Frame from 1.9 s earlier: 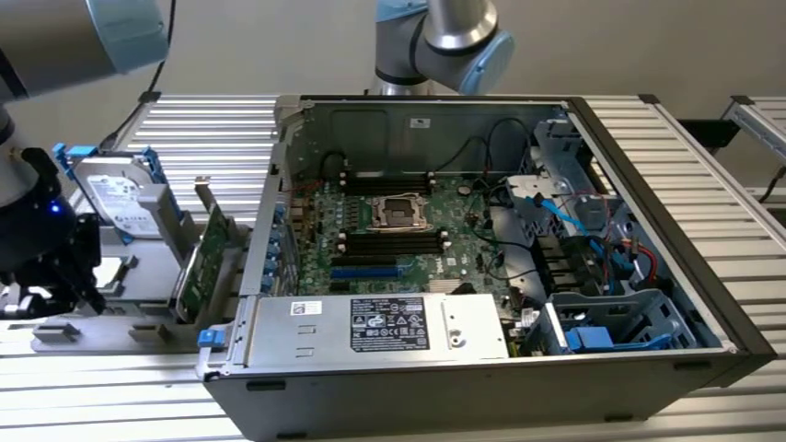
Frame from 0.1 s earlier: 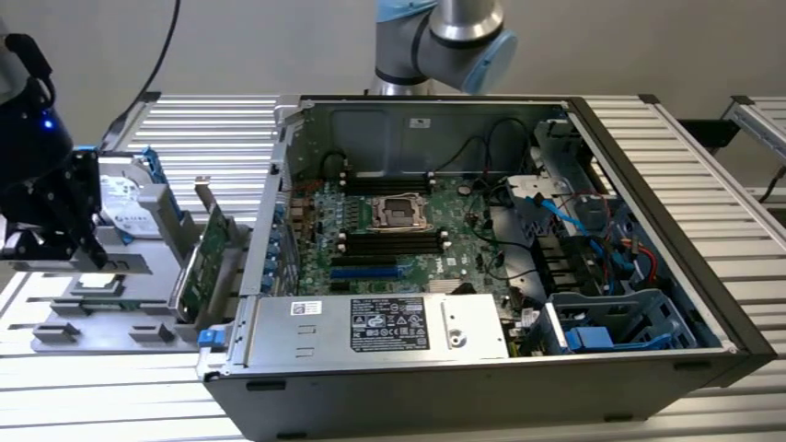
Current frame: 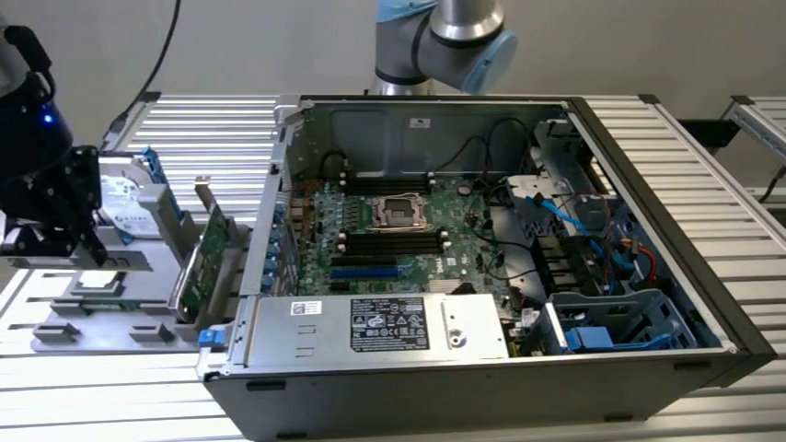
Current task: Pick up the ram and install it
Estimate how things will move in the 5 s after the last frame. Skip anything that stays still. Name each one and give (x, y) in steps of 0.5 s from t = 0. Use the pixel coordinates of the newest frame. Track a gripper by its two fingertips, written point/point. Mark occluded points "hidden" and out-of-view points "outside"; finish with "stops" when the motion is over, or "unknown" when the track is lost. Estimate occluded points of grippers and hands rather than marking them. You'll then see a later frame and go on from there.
green RAM stick: (79, 260) (81, 245) (90, 235) (102, 227) (119, 223) (137, 218) (153, 214) (167, 211) (181, 208) (193, 204) (204, 199)
gripper: (94, 260)/(92, 263) (97, 244)/(96, 247) (109, 233)/(107, 237) (126, 229)/(125, 232) (141, 222)/(140, 225) (156, 217)/(154, 220) (172, 213)/(170, 216) (187, 210)/(186, 213) (202, 207)/(201, 210) (214, 204)/(213, 207) (225, 199)/(225, 202)

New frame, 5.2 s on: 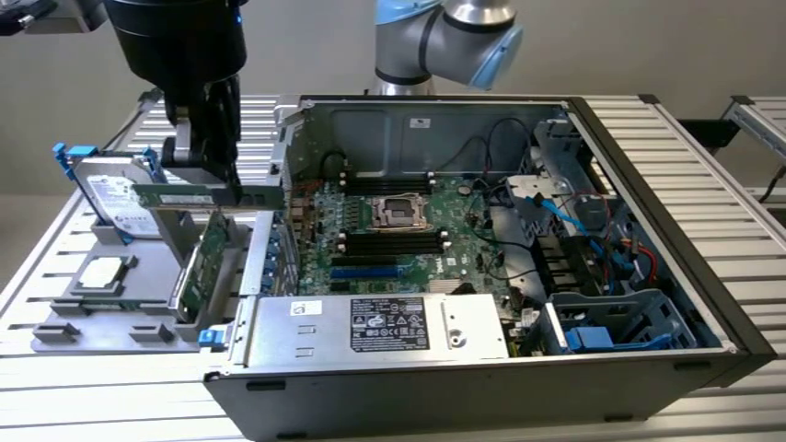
green RAM stick: (209, 196) (221, 191) (232, 186) (243, 182) (255, 178) (267, 175) (278, 172) (290, 168) (305, 164) (320, 160) (335, 156)
gripper: (230, 197)/(229, 199) (241, 191)/(240, 194) (251, 186)/(251, 189) (261, 182)/(260, 185) (273, 178)/(272, 181) (284, 175)/(283, 178) (294, 172)/(294, 174) (308, 169)/(308, 171) (325, 166)/(325, 168) (341, 162)/(341, 164) (353, 156)/(353, 159)

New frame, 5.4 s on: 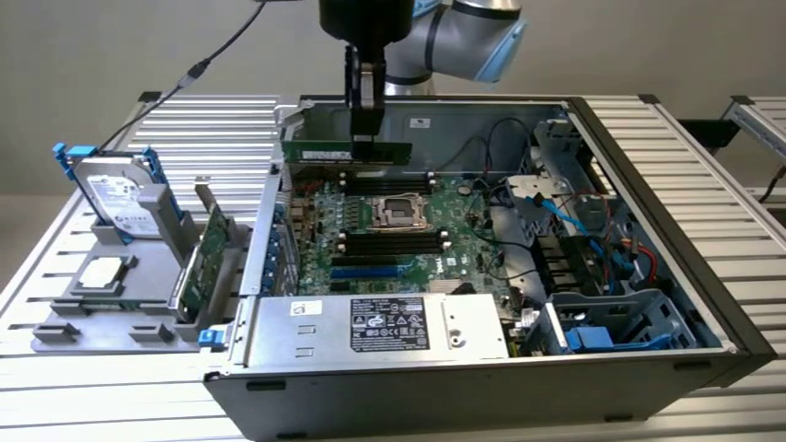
green RAM stick: (348, 152) (355, 150) (363, 147) (371, 145) (380, 143) (388, 141) (395, 139) (395, 140) (399, 137) stops
gripper: (362, 153)/(362, 155) (370, 149)/(370, 151) (378, 146)/(378, 148) (385, 145)/(385, 147) (393, 143)/(393, 145) (402, 140)/(403, 142) (408, 138)/(409, 140) (409, 139)/(409, 141) (411, 136)/(411, 138) stops

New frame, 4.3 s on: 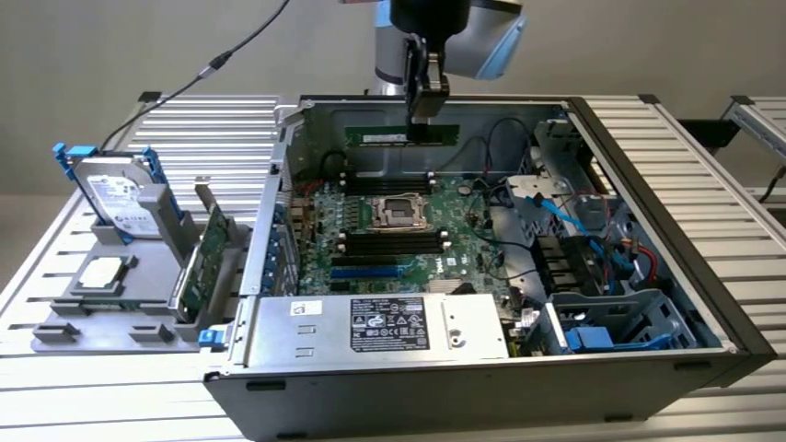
green RAM stick: (402, 135) (402, 135) (402, 136) (401, 138) (399, 140) (395, 147) (394, 155) (393, 163) (394, 172) (395, 182) (396, 189)
gripper: (414, 135)/(414, 137) (414, 135)/(415, 137) (414, 135)/(415, 137) (414, 135)/(415, 137) (410, 140)/(411, 141) (406, 146)/(406, 148) (406, 155)/(406, 157) (405, 163)/(406, 165) (406, 173)/(406, 175) (408, 183)/(408, 184) (410, 188)/(410, 190)

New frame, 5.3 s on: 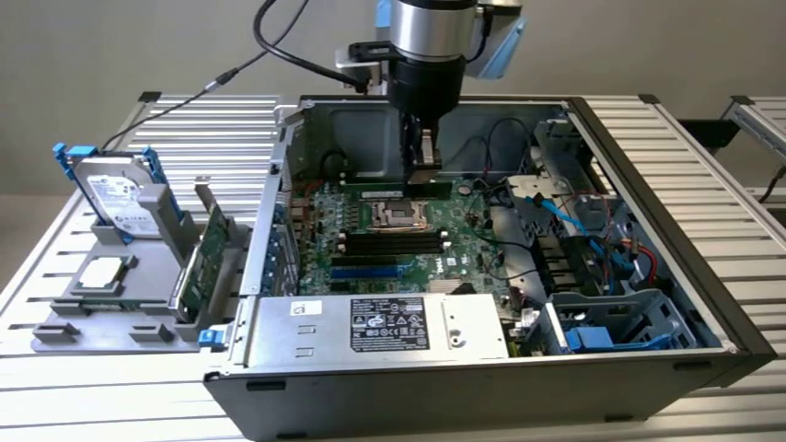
green RAM stick: (397, 193) (397, 198) (397, 203) (397, 208) (397, 213) (397, 217) (396, 222) (395, 225) (394, 227) stops
gripper: (410, 191)/(410, 193) (409, 197)/(410, 199) (409, 202)/(409, 204) (409, 207)/(409, 209) (408, 211)/(409, 213) (408, 216)/(408, 218) (407, 221)/(408, 223) (403, 223)/(404, 225) (405, 225)/(405, 226) (406, 228)/(406, 230) (405, 232)/(406, 234)

